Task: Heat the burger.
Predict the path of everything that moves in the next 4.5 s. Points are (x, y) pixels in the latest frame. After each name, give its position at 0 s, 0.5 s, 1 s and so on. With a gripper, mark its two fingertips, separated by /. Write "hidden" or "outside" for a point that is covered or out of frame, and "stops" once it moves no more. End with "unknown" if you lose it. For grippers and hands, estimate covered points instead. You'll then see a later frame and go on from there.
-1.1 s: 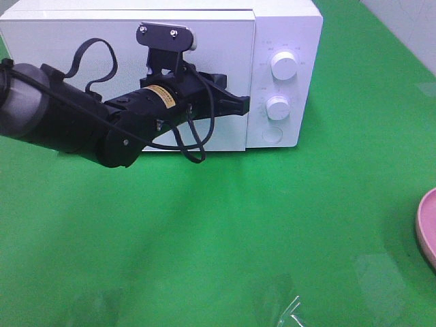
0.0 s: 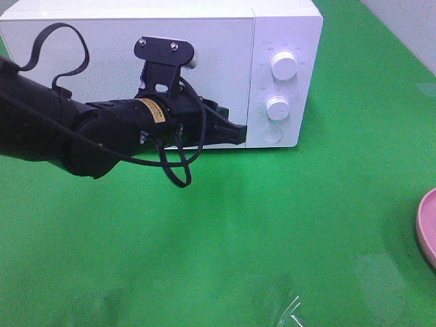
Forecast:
black robot gripper: (245, 135)/(228, 114) (209, 208)/(208, 178) (140, 218)/(137, 172) (77, 191)/(67, 140) outside outside outside outside outside outside

